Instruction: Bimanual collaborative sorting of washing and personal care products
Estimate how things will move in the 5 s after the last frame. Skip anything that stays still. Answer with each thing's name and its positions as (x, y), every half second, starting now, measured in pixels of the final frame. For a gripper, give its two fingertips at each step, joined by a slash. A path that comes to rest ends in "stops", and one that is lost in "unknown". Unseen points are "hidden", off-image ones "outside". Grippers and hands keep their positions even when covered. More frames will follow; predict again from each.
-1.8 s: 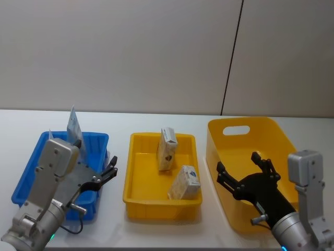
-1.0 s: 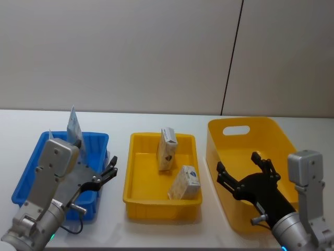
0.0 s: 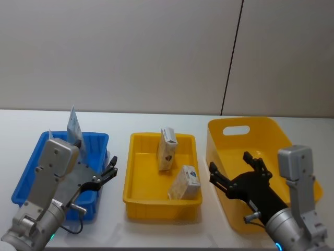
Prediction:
white carton with blue logo: (184, 184) (184, 184) (184, 184) (184, 184) (184, 184) (181, 184) (177, 184) (178, 181) (183, 171) (198, 152) (225, 136)
robot's right gripper: (211, 164)/(244, 153) (195, 171)/(227, 161) (188, 176)/(219, 170) (181, 176)/(210, 172) (173, 176)/(201, 173) (168, 177)/(196, 175) (171, 178)/(188, 177) (177, 177)/(186, 176) (181, 163)/(190, 162) (192, 140)/(202, 138) (220, 124)/(230, 121)

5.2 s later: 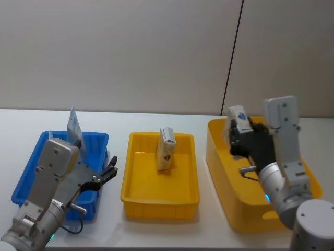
white carton with blue logo: (237, 132) (269, 142) (269, 151) (267, 172) (264, 199) (268, 200) (272, 202) (275, 203) stops
robot's left gripper: (81, 142)/(114, 159) (81, 142)/(114, 159) (81, 142)/(114, 159) (81, 142)/(114, 159) (81, 142)/(114, 159) (81, 142)/(114, 159) (80, 142)/(114, 159) (63, 138)/(98, 155) (37, 139)/(73, 154) (27, 151)/(63, 163) (28, 157)/(62, 167)
robot's right gripper: (234, 121)/(245, 119) (265, 129)/(276, 128) (270, 140)/(281, 139) (264, 149)/(274, 147) (252, 153)/(273, 150) (241, 152)/(274, 147) (239, 150)/(272, 145) stops

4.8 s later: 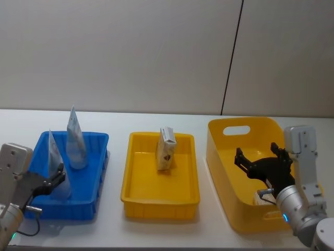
light blue tube with red logo: (59, 168) (59, 168) (59, 168) (59, 168) (59, 167) (58, 165) (69, 146) (83, 126) (102, 114) (122, 117) (134, 130)
robot's left gripper: (27, 155)/(61, 166) (32, 157)/(65, 167) (37, 157)/(70, 164) (44, 156)/(72, 162) (51, 157)/(65, 160) (53, 157)/(62, 159) (61, 140)/(69, 143) (79, 116)/(87, 119) (100, 105)/(108, 109) (124, 109)/(130, 116) (143, 124)/(148, 133)

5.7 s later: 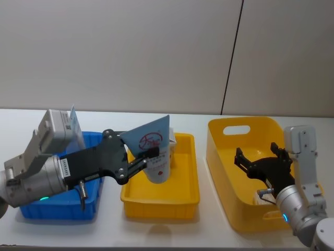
robot's right gripper: (238, 150)/(271, 144) (234, 150)/(267, 143) (226, 154)/(257, 144) (216, 160)/(243, 145) (203, 165)/(226, 145) (191, 167)/(208, 144) (186, 169)/(199, 144) (182, 171)/(191, 145) (173, 175)/(180, 148) (162, 180)/(166, 152) (157, 180)/(158, 152)

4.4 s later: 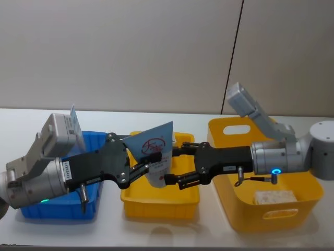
light blue tube with red logo: (154, 153) (154, 153) (154, 153) (153, 155) (151, 156) (149, 153) (162, 147) (185, 140) (204, 134) (223, 129) (243, 129)
robot's left gripper: (157, 144)/(160, 154) (157, 144)/(160, 154) (157, 144)/(160, 154) (157, 144)/(160, 154) (157, 141)/(162, 156) (154, 132)/(166, 166) (153, 129)/(167, 169) stops
robot's right gripper: (164, 179)/(169, 152) (158, 180)/(160, 152) (150, 183)/(150, 154) (141, 183)/(140, 161) (138, 181)/(138, 166) (140, 177)/(140, 167) (154, 171)/(154, 162) (174, 159)/(176, 151) (193, 149)/(197, 142) (212, 143)/(217, 137) (232, 142)/(239, 137)

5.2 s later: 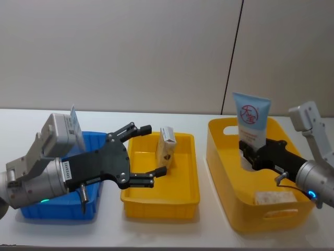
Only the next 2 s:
light blue tube with red logo: (251, 130) (264, 141) (251, 165) (244, 170) (243, 170)
robot's right gripper: (241, 142)/(248, 138) (261, 150)/(268, 148) (258, 156)/(277, 151) (245, 148)/(274, 138) (240, 143)/(269, 132)

